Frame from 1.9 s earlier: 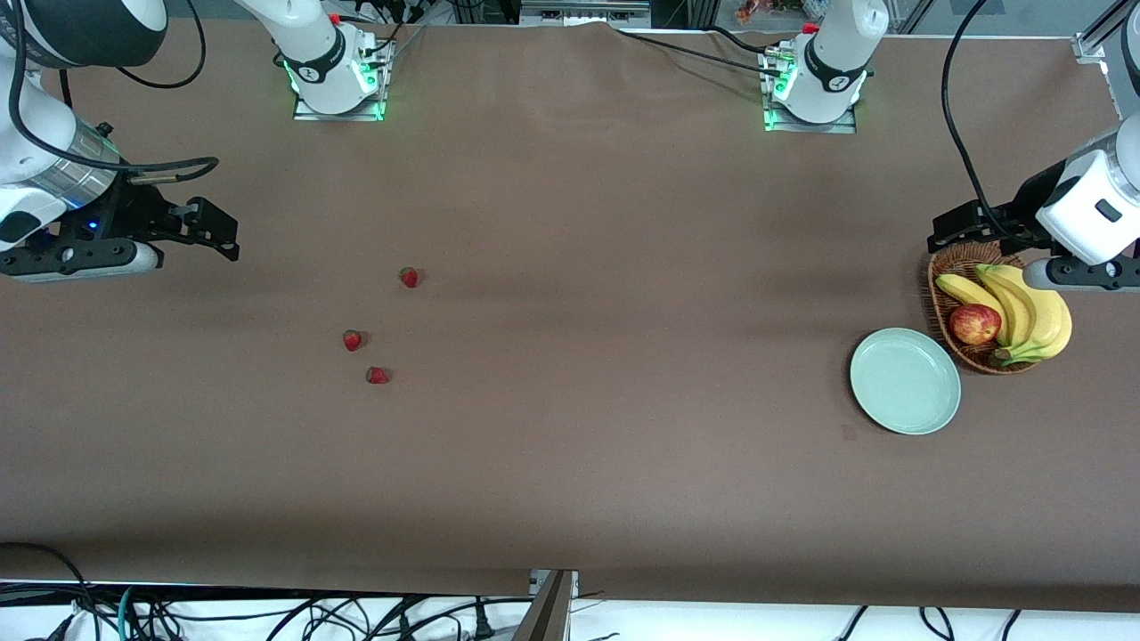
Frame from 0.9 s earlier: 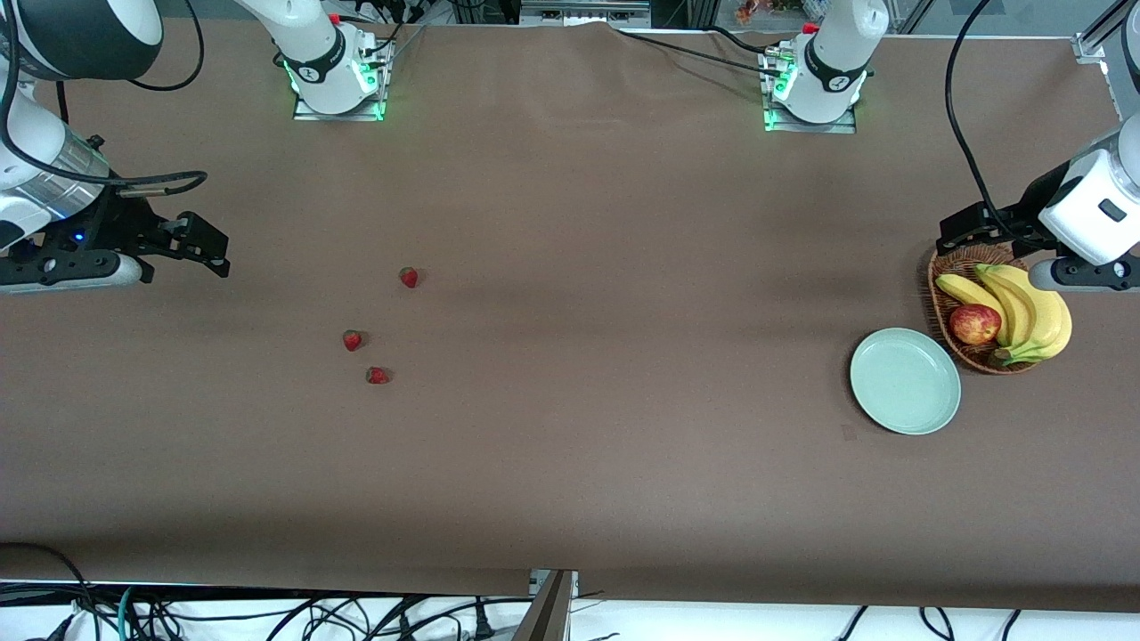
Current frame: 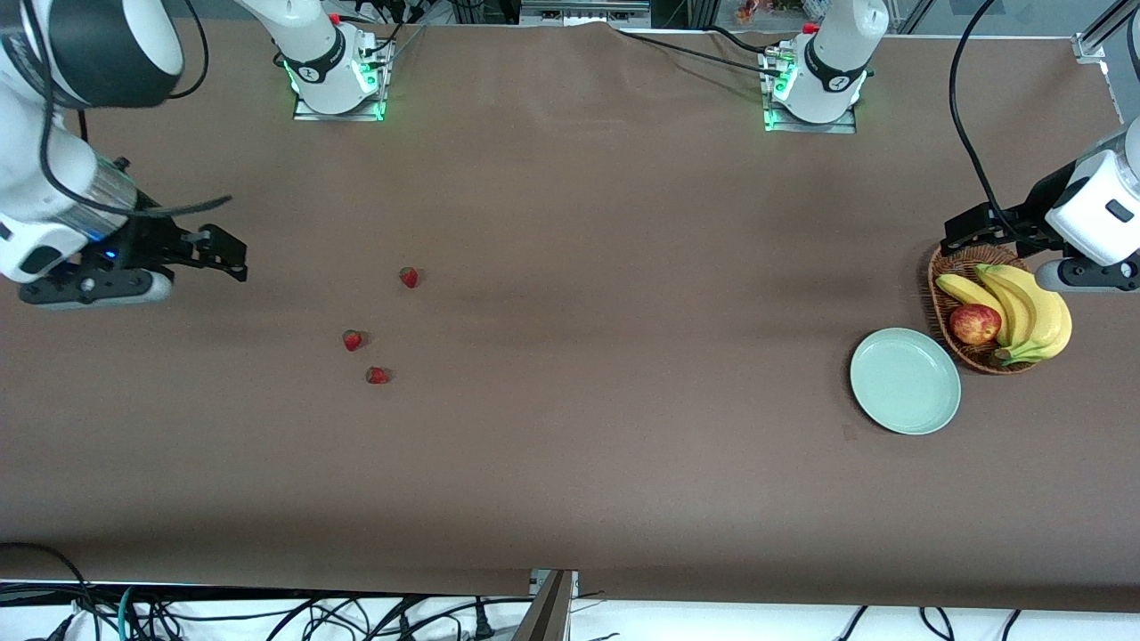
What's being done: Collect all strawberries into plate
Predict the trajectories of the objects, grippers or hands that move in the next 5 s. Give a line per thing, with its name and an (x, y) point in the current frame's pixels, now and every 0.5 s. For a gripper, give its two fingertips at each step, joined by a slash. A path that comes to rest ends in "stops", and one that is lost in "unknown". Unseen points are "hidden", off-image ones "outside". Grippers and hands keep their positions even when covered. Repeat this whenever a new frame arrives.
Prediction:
red strawberry: (353, 340) (353, 340) (353, 340) (353, 340) (353, 340) (370, 348) (494, 325) hidden hidden (723, 301) (740, 292)
robot's left gripper: (945, 249)/(1014, 250) (945, 250)/(1014, 251) (943, 252)/(1012, 253) (942, 253)/(1011, 253) (942, 253)/(1011, 253) (942, 253)/(1011, 253) (938, 256)/(1006, 257) (924, 264)/(989, 265) (893, 299)/(953, 299) (845, 347)/(898, 345) (769, 341)/(816, 341)
robot's right gripper: (174, 281)/(241, 276) (263, 312)/(318, 305) (317, 346)/(363, 337) (326, 341)/(365, 333) (338, 339)/(360, 335) (361, 346)/(377, 342) (483, 323)/(499, 319) (605, 314)/(621, 313) (684, 298)/(700, 299) (655, 293)/(700, 300) (566, 308)/(616, 316)

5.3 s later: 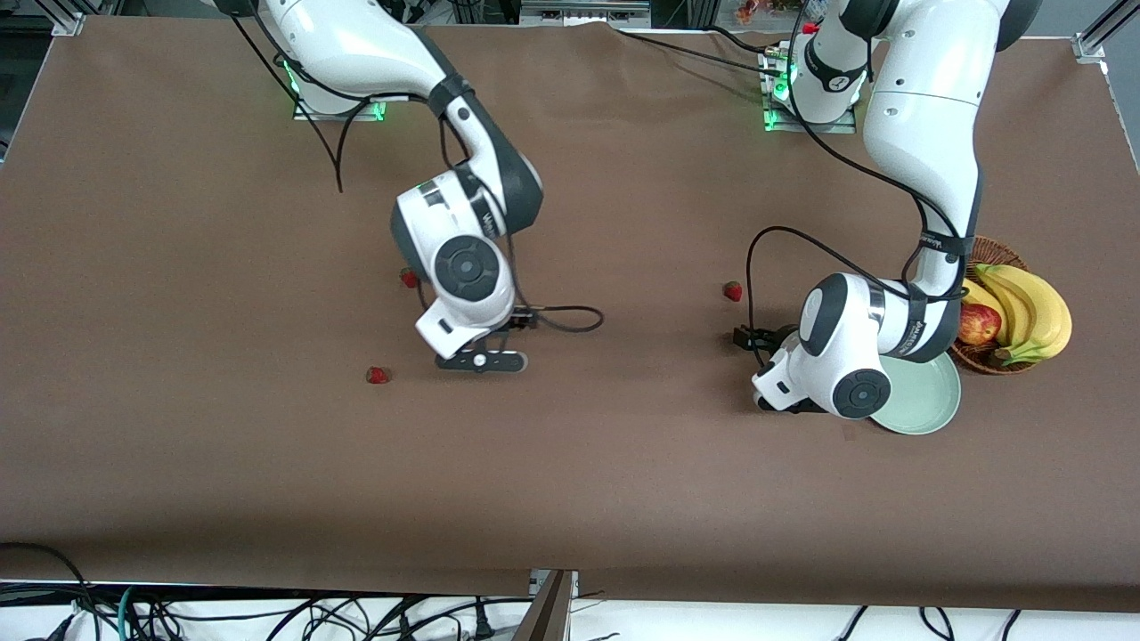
red strawberry: (410, 278) hidden hidden hidden hidden hidden hidden (560, 297) (634, 298) (691, 292) (708, 317)
robot's left gripper: (742, 329)/(788, 332) (736, 311)/(782, 308) (721, 298)/(766, 294) (718, 294)/(763, 290) (711, 293)/(754, 289) (720, 290)/(739, 289) (724, 292)/(740, 290) (789, 323)/(805, 324) (869, 349)/(885, 352) (901, 357)/(916, 362) (893, 364)/(927, 375)
robot's right gripper: (468, 322)/(520, 325) (391, 319)/(441, 317) (378, 276)/(423, 275) (388, 271)/(424, 271) (392, 277)/(422, 276) (401, 279)/(416, 279) (445, 286)/(461, 286) (548, 293)/(564, 295) (629, 297)/(644, 300) (686, 283)/(700, 286) (662, 298)/(696, 309)

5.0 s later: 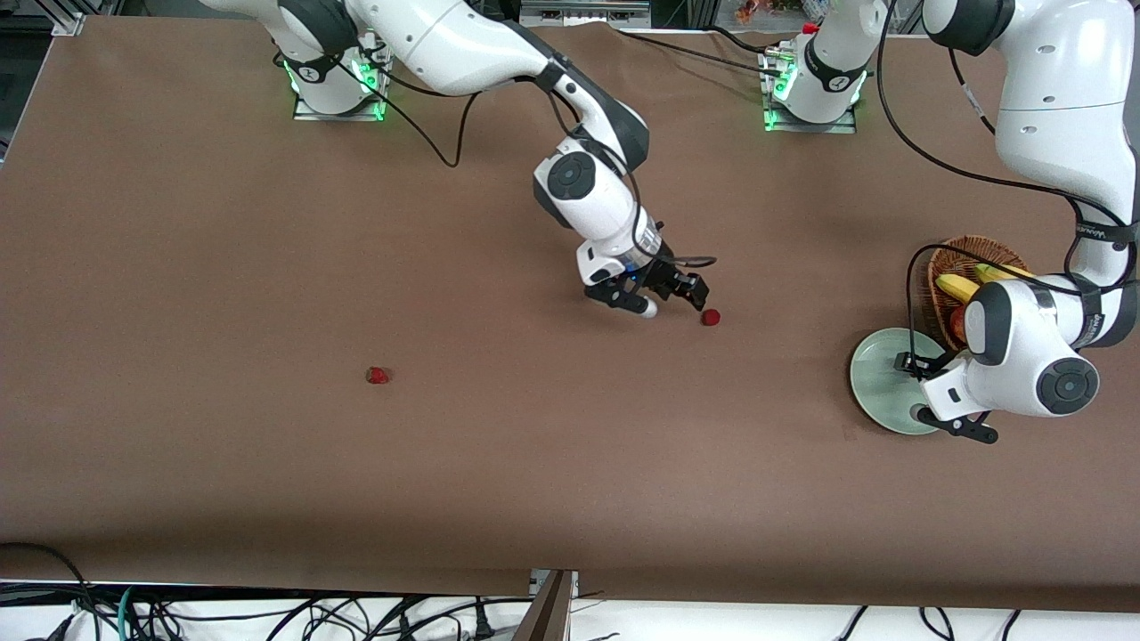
robot's left gripper: (897, 364)/(928, 374) (824, 360)/(867, 375) (740, 341)/(782, 355) (689, 323)/(734, 328) (675, 315)/(720, 318) (682, 322)/(722, 325) (697, 324)/(714, 325) (754, 345)/(769, 346) (866, 364)/(883, 365) (877, 361)/(894, 363) (862, 361)/(900, 366)
robot's right gripper: (668, 297)/(700, 306) (595, 293)/(640, 302) (444, 319)/(490, 315) (349, 357)/(389, 346) (352, 370)/(389, 359) (355, 379)/(388, 370) (366, 382)/(382, 377) (407, 369)/(424, 365) (509, 339)/(526, 339) (615, 335)/(631, 337) (675, 326)/(690, 332)

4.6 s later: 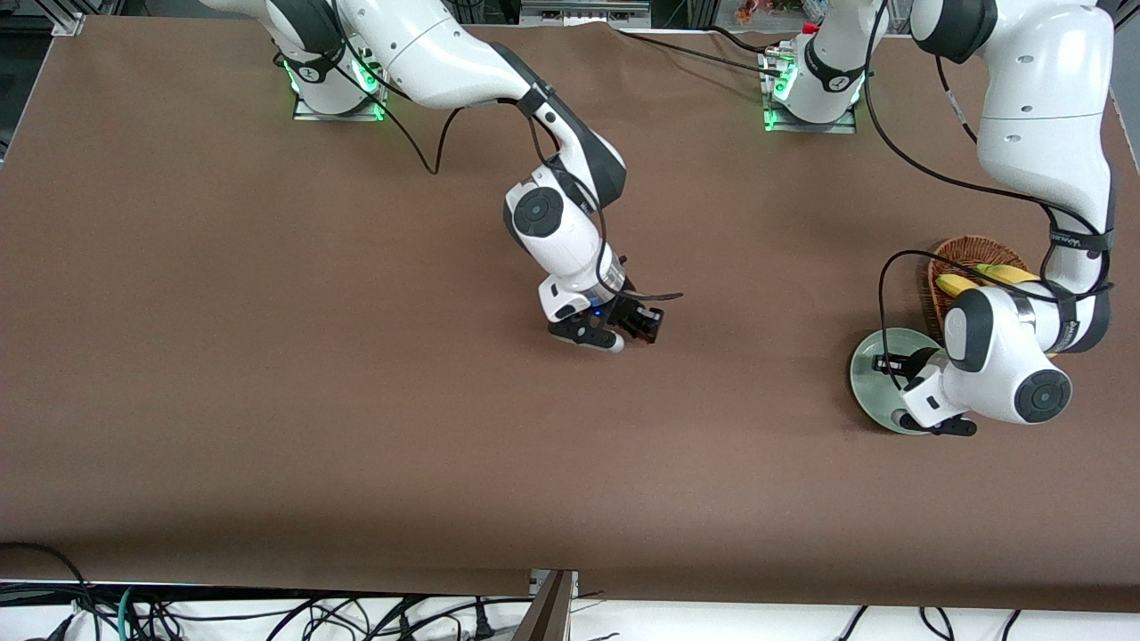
robot's left gripper: (873, 360)/(891, 362) (857, 364)/(902, 371) (798, 357)/(841, 360) (737, 344)/(780, 353) (663, 329)/(707, 340) (663, 339)/(707, 350) (661, 341)/(700, 350) (666, 342)/(689, 348) (670, 344)/(686, 347) (750, 367)/(766, 367) (864, 359)/(881, 361)
robot's right gripper: (636, 335)/(651, 339) (680, 323)/(697, 331) (671, 328)/(694, 344) (641, 335)/(670, 352) (571, 335)/(607, 345) (497, 344)/(537, 345) (434, 324)/(489, 321) (352, 260)/(413, 254) (238, 231)/(302, 226) (201, 222)/(267, 214) (187, 194)/(255, 190)

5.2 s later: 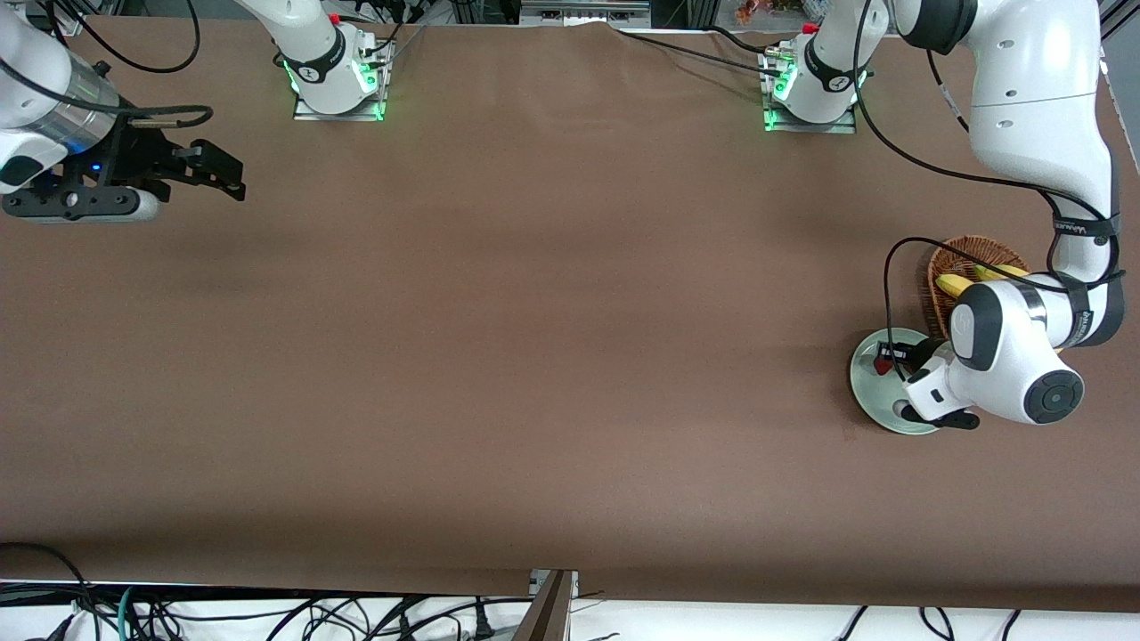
robot's left gripper: (877, 346)/(893, 348) (870, 340)/(885, 343) (867, 348)/(907, 358) (881, 369)/(930, 383) (918, 379)/(975, 397) (970, 296)/(1039, 308) (955, 242)/(1023, 242) (933, 215)/(1001, 218) stops
robot's right gripper: (173, 196)/(241, 195) (152, 197)/(222, 199) (143, 195)/(214, 195) (148, 198)/(219, 196) (150, 205)/(220, 202) (143, 207)/(213, 202) (117, 195)/(192, 183) (114, 193)/(188, 180) (85, 177)/(159, 166) (96, 187)/(169, 176) (102, 203)/(174, 192)

